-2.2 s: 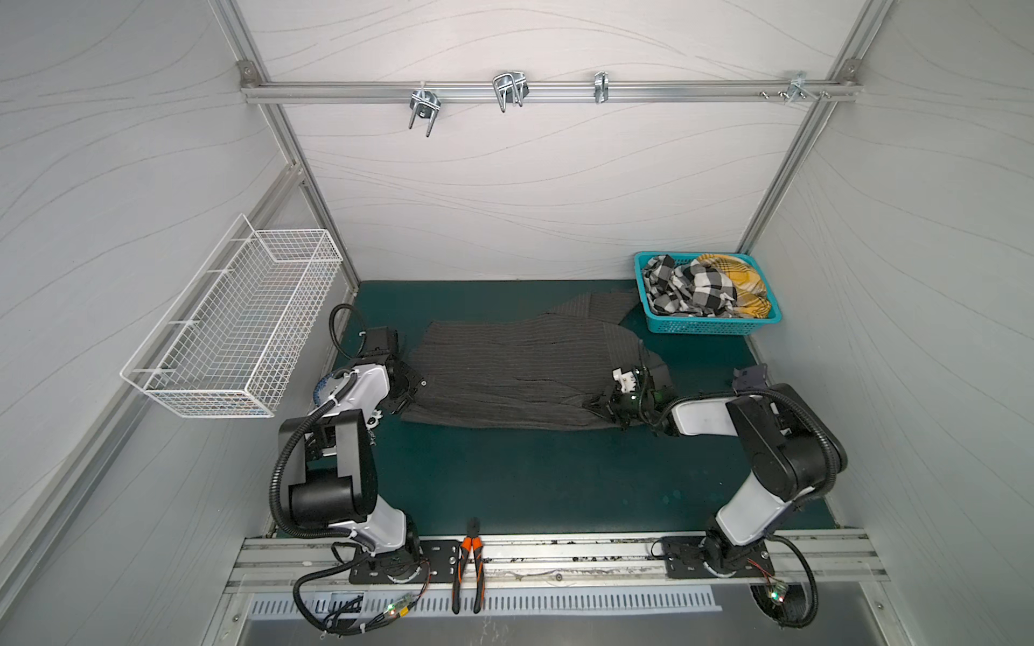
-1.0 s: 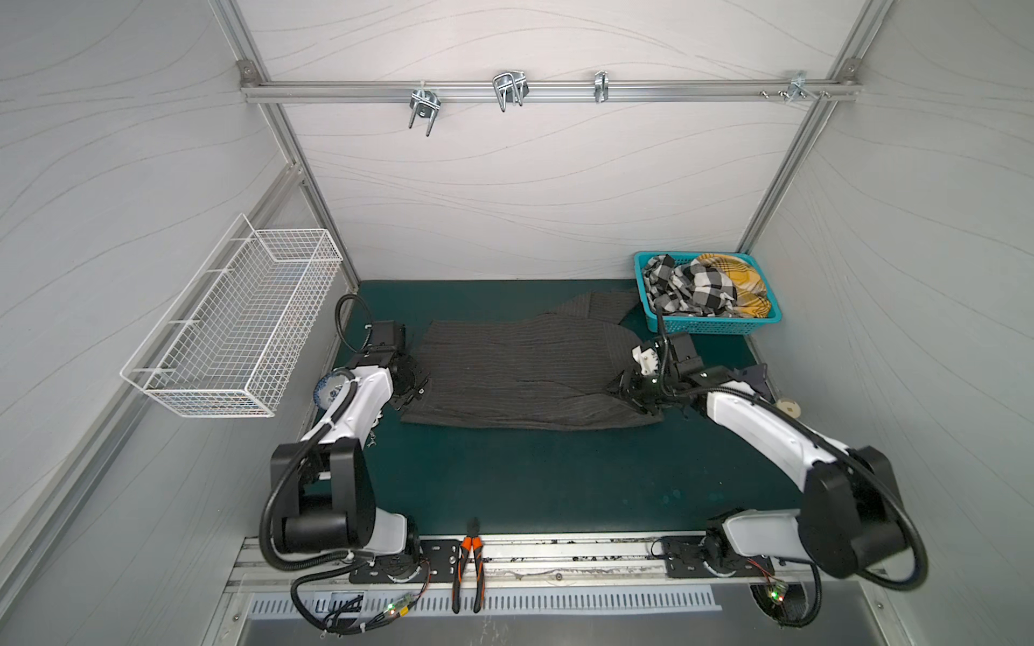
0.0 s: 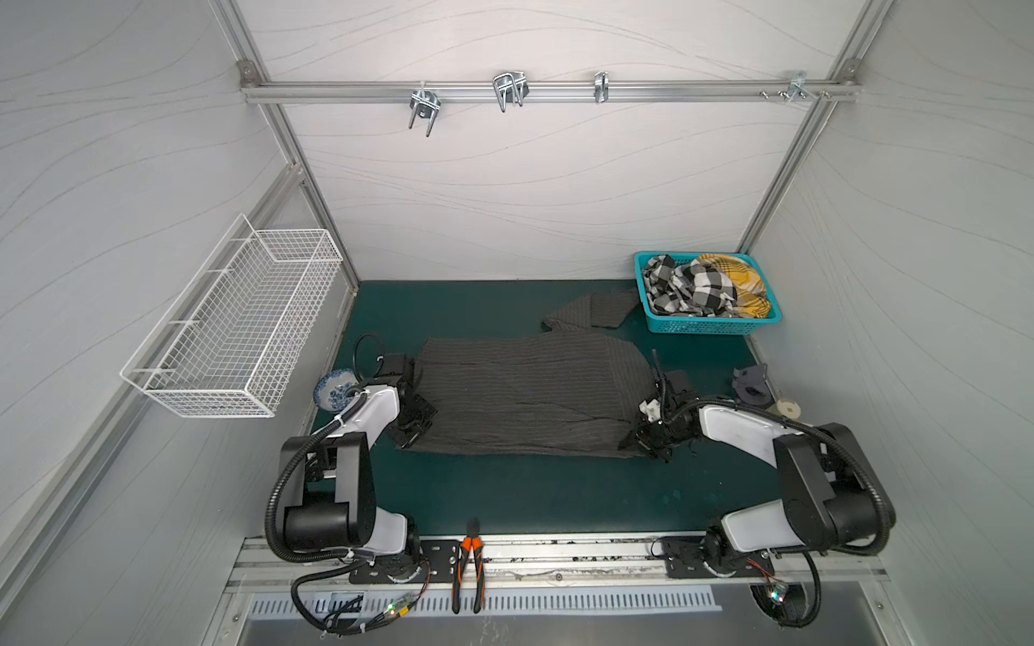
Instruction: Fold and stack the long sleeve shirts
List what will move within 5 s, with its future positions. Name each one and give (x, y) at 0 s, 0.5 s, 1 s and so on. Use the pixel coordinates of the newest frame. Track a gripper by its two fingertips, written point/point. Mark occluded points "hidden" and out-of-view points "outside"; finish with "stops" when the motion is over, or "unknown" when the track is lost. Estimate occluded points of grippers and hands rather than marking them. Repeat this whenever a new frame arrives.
robot's left gripper: (422, 433)/(423, 432) (415, 328)/(429, 318) (428, 345)/(445, 337) (442, 343)/(443, 343) (432, 335)/(432, 335) (438, 348)/(438, 348) (439, 350)/(439, 350) (428, 330)/(428, 330) (431, 354)/(431, 354) (419, 360)/(419, 360) (418, 391)/(422, 386)
robot's right gripper: (622, 450)/(626, 453) (633, 355)/(656, 367) (626, 357)/(643, 370) (622, 355)/(639, 368) (609, 324)/(625, 332) (585, 321)/(600, 325) (592, 319)/(593, 319) (616, 273)/(616, 273) (607, 321)/(607, 321) (627, 354)/(627, 354) (634, 386)/(634, 386)

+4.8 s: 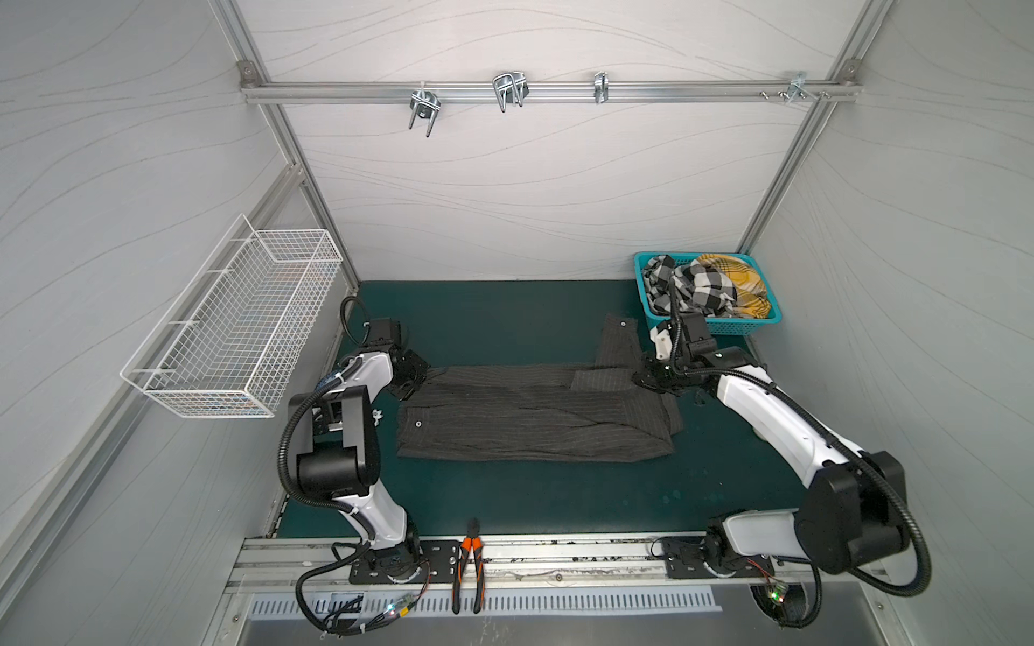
robot's left gripper: (421, 380)/(421, 380) (414, 395)/(428, 380) (416, 406)/(432, 391) (424, 394)/(425, 393) (411, 375)/(411, 375) (405, 397)/(417, 387) (451, 382)/(451, 382) (455, 393)/(455, 393) (457, 392)/(458, 392) (459, 390)/(466, 385) (462, 388)/(468, 385)
robot's right gripper: (634, 376)/(634, 376) (629, 399)/(629, 399) (625, 400)/(625, 400) (624, 400)/(624, 400) (625, 399)/(625, 399) (623, 386)/(653, 393) (625, 344)/(648, 350) (625, 333)/(634, 334) (620, 340)/(637, 341) (622, 351)/(645, 352) (626, 349)/(636, 349)

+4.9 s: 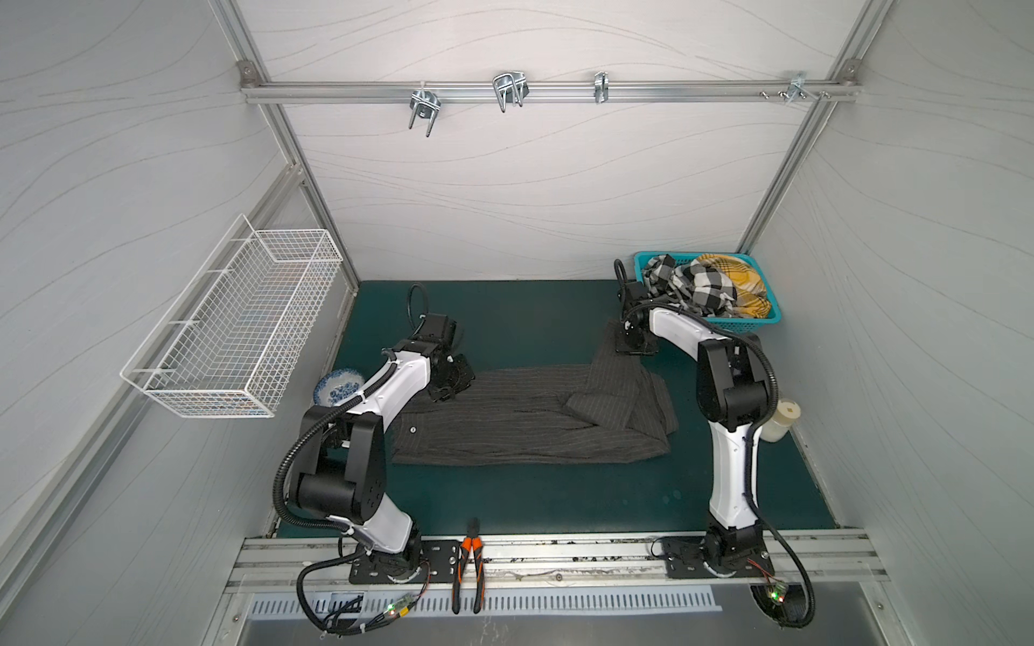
robot's left gripper: (462, 388)/(467, 385) (463, 388)/(468, 385) (464, 382)/(475, 374) (501, 395)/(518, 382) (546, 400)/(562, 391) (565, 401)/(568, 399) (551, 322)/(551, 322) (482, 332)/(482, 332) (446, 324)/(446, 324) (437, 339)/(437, 339) (430, 342)/(430, 342)
robot's right gripper: (624, 350)/(640, 350) (626, 341)/(626, 341) (577, 367)/(577, 367) (590, 420)/(590, 420) (600, 432)/(600, 432) (600, 431)/(600, 431) (617, 382)/(651, 384) (619, 402)/(648, 408) (609, 382)/(636, 391) (605, 370)/(628, 378) (617, 375)/(623, 377)

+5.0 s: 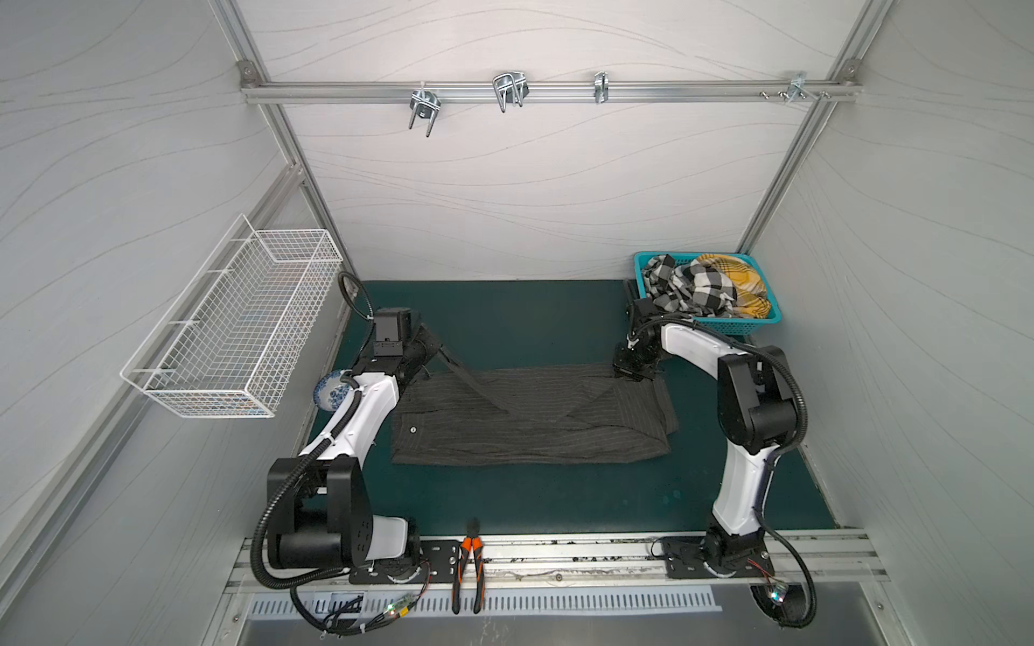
dark pinstriped long sleeve shirt: (535, 413) (535, 415) (535, 415) (533, 413) (508, 379) (521, 375) (530, 376) (561, 375) (561, 375) (564, 378) (567, 383)
robot's left gripper: (428, 341)/(428, 341) (412, 383)/(412, 382) (396, 395)/(410, 376) (436, 397)/(436, 397) (445, 412)/(448, 409) (472, 387)/(485, 380) (464, 422)/(466, 421) (526, 422)/(536, 417) (505, 398)/(510, 396) (516, 441)/(520, 439) (509, 407)/(524, 400)
robot's right gripper: (617, 375)/(622, 376) (617, 380)/(621, 382) (611, 386)/(638, 391) (620, 459)/(627, 460) (577, 345)/(595, 349) (585, 392)/(616, 396) (563, 412)/(567, 413) (586, 402)/(607, 407) (591, 398)/(599, 400) (589, 402)/(594, 403) (608, 392)/(619, 394)

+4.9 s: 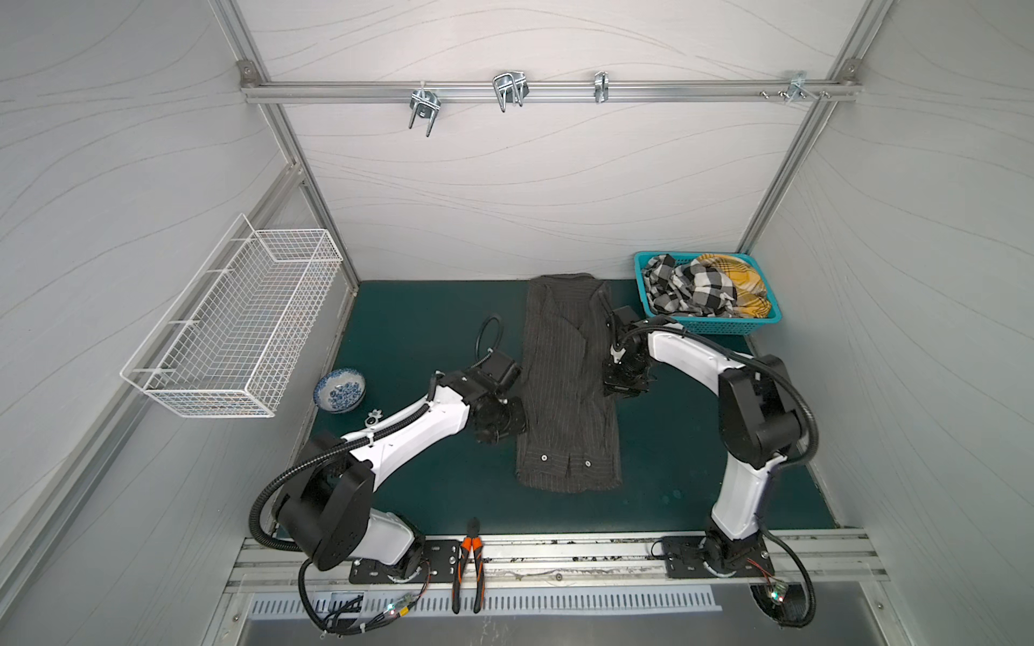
robot's left gripper: (507, 433)/(524, 427) (518, 377)/(530, 372) (520, 376)/(533, 370) (533, 369)/(540, 366) (528, 369)/(538, 365) (533, 374)/(533, 374) (526, 372)/(526, 372) (524, 383)/(530, 380) (508, 392)/(516, 387) (499, 433)/(506, 428) (497, 443)/(504, 438)
robot's right gripper: (605, 394)/(617, 395) (574, 427)/(584, 428) (567, 426)/(572, 427) (568, 439)/(571, 440) (568, 439)/(570, 440) (568, 439)/(570, 440) (569, 440)/(570, 440) (566, 438)/(576, 440) (554, 461)/(571, 462) (560, 470)/(573, 471) (559, 468)/(565, 469)

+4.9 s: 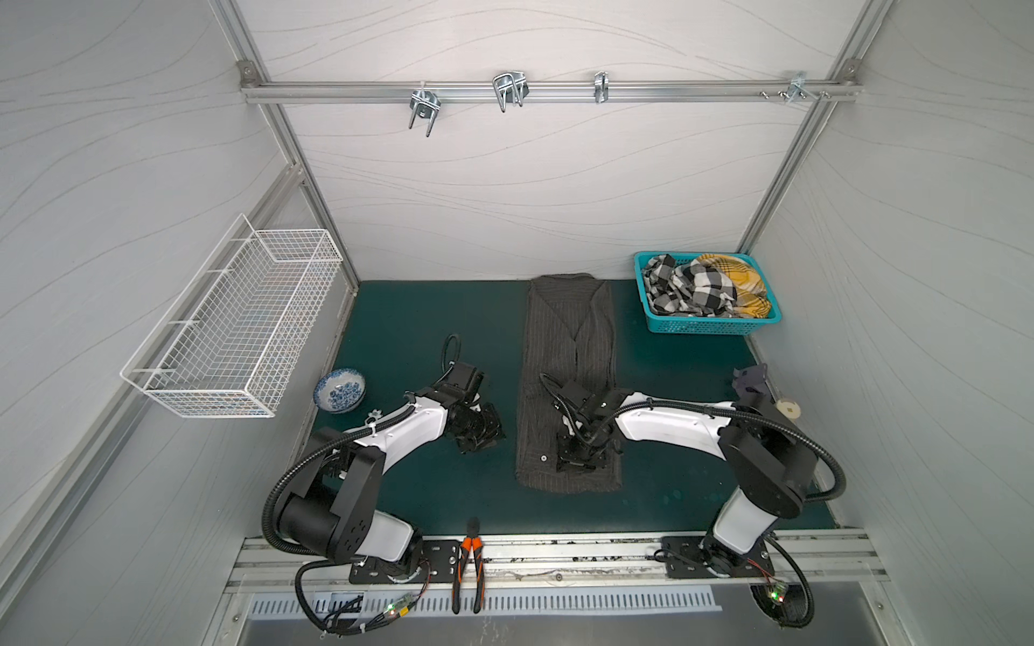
dark pinstriped long sleeve shirt: (569, 383) (570, 384) (570, 384) (570, 384) (570, 384) (570, 384) (570, 384) (565, 403) (562, 417) stops
robot's left gripper: (497, 441)/(505, 435) (497, 443)/(505, 438) (496, 446)/(507, 438) (505, 457)/(519, 446) (510, 464)/(524, 454) (517, 466)/(527, 459) (525, 466)/(525, 466) (519, 487)/(519, 487) (516, 510)/(516, 510) stops
robot's right gripper: (558, 468)/(567, 470) (564, 472)/(564, 472) (561, 478)/(573, 480) (599, 455)/(621, 460) (610, 474)/(627, 481) (610, 473)/(619, 477) (614, 476)/(615, 476) (621, 485)/(622, 485) (620, 511)/(621, 511) (616, 503)/(637, 512) (613, 511)/(622, 516)

